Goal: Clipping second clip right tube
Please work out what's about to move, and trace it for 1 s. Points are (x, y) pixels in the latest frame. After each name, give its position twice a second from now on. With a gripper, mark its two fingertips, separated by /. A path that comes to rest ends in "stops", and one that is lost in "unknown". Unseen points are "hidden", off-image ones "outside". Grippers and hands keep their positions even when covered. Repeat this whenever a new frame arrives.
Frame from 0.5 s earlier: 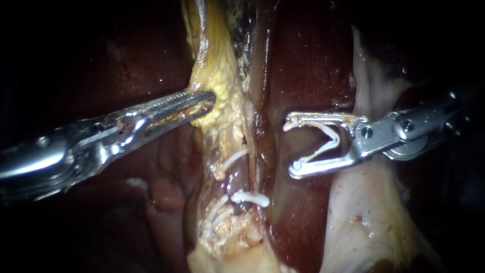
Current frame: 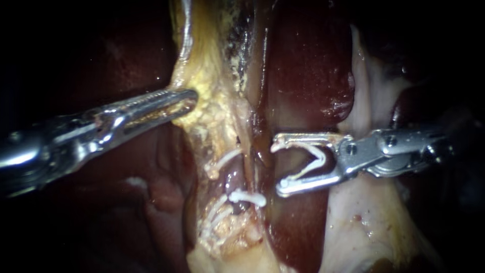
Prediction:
white surgical clip: (302, 162) (273, 183) (248, 190)
yellow gallbladder: (211, 78) (187, 74) (188, 79)
left gripper: (197, 94)/(195, 103) (155, 89)/(154, 98) (159, 99)/(158, 108)
right gripper: (274, 140)/(278, 191) (249, 162)/(253, 208) (226, 171)/(229, 212)

